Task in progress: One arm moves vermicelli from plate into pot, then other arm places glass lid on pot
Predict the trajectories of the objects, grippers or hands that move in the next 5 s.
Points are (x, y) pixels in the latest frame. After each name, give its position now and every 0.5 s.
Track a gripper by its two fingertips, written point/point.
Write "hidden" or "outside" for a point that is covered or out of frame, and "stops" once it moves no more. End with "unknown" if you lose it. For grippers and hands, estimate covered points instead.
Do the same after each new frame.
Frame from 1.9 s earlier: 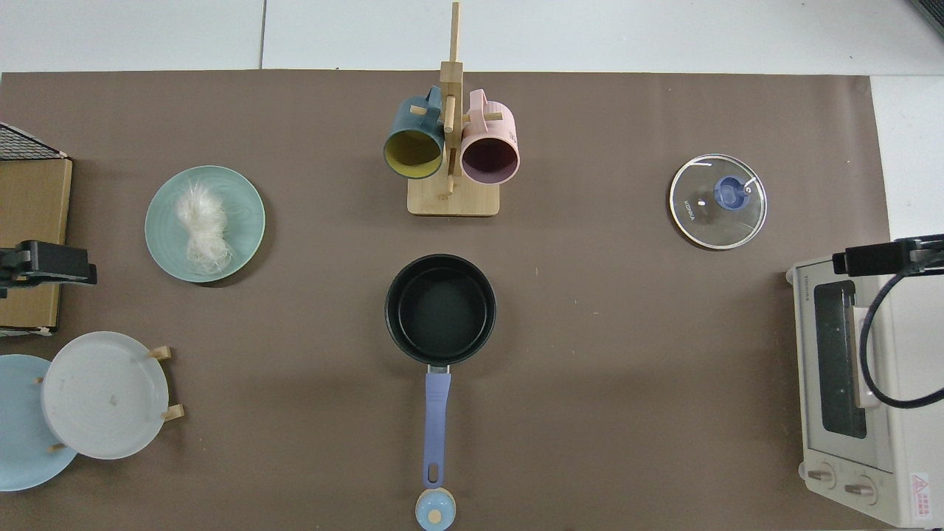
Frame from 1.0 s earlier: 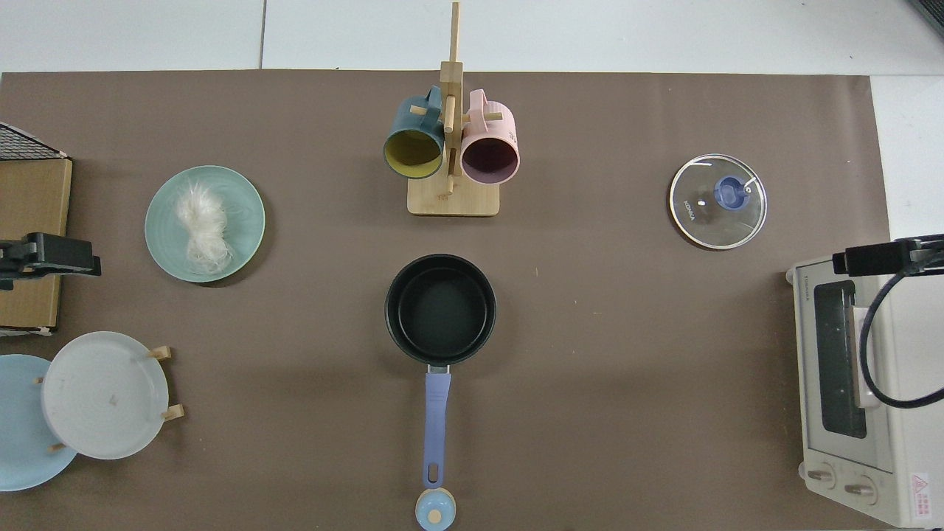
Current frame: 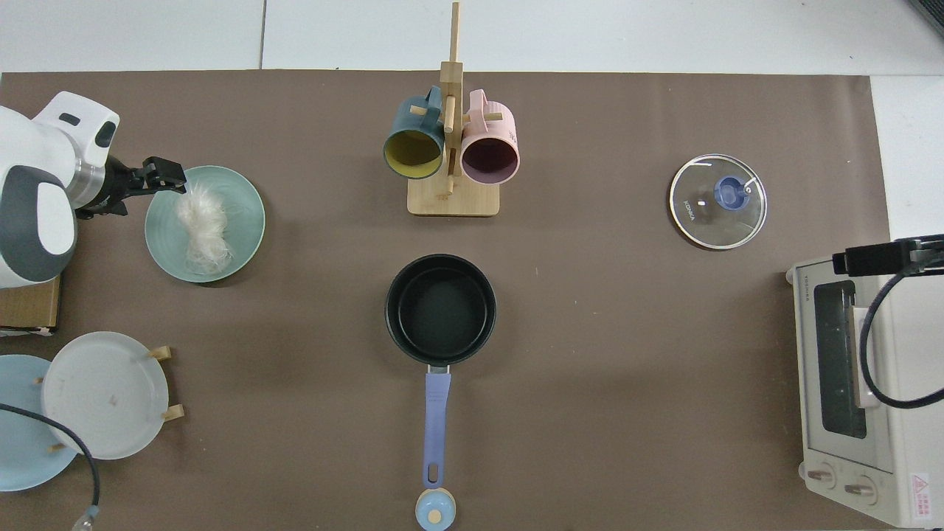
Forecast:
white vermicelli bundle: (204, 227) (204, 227) (204, 227) (200, 228) (245, 236) (388, 302) (461, 358) (457, 352) (459, 347) (457, 339) (453, 329)
robot's left gripper: (180, 187)/(124, 208) (211, 187)/(162, 212) (231, 211)/(182, 228) (218, 223)/(193, 230) (238, 205)/(211, 214) (406, 272)/(379, 281) (470, 335)/(444, 342) (465, 328)/(442, 335) (466, 324)/(443, 331) (470, 319)/(440, 330) (466, 291)/(415, 312)
robot's right gripper: (922, 259)/(845, 264) (922, 259)/(845, 264) (919, 266)/(843, 272) (899, 225)/(825, 228) (828, 190)/(765, 192) (767, 208)/(715, 210) (761, 205)/(711, 205) (757, 199)/(708, 200) (741, 196)/(714, 198) (738, 187)/(714, 188) (735, 192)/(711, 194)

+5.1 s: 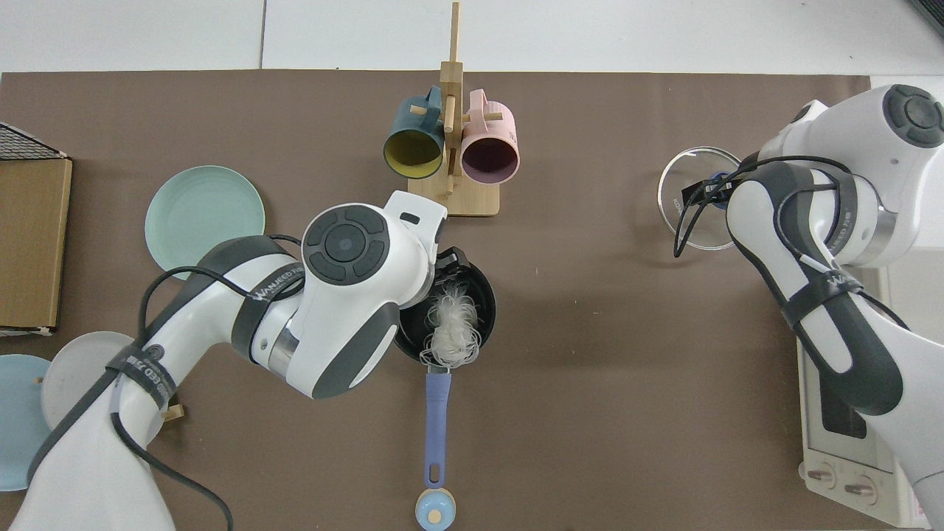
glass lid with blue knob: (710, 198) (634, 213) (542, 258) (506, 294) (469, 322) (457, 327) (447, 320) (441, 317) (437, 312) (434, 314) hidden
robot's left gripper: (452, 276)/(399, 300) (376, 239)/(311, 265) (150, 277)/(64, 301) (83, 289)/(1, 307) (99, 288)/(16, 304) (99, 288)/(18, 303) (102, 291)/(20, 297) stops
robot's right gripper: (727, 199)/(703, 202) (648, 218)/(622, 217) (566, 261)/(539, 259) (523, 302)/(496, 297) (490, 327)/(462, 321) (481, 327)/(453, 322) (470, 323)/(442, 317) (460, 325)/(434, 319) (457, 319)/(431, 314) (453, 316)/(427, 311) (455, 311)/(429, 306)

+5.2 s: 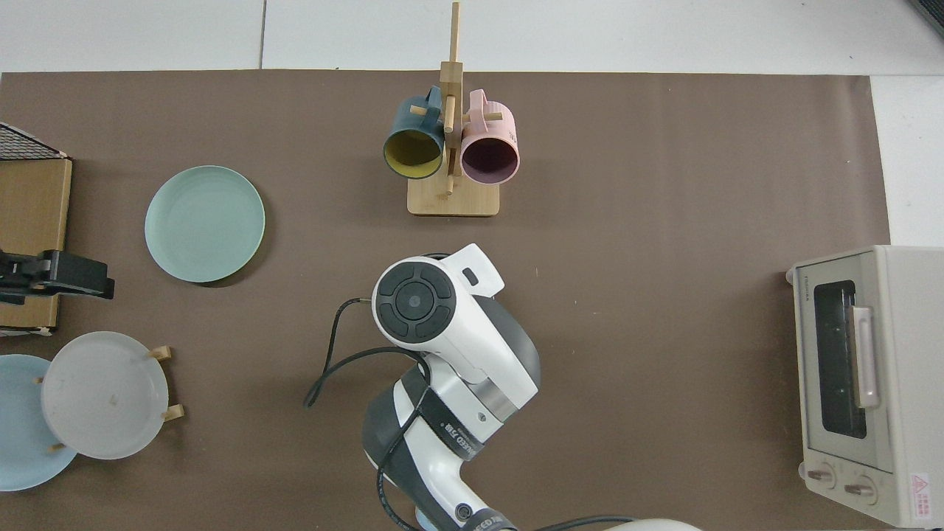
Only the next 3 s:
robot's right gripper: (455, 311)/(429, 306) (460, 312)/(425, 305) (481, 304)/(422, 291) (530, 263)/(464, 253) (679, 203)/(610, 202) (829, 194)/(754, 197) (905, 241)/(826, 240)

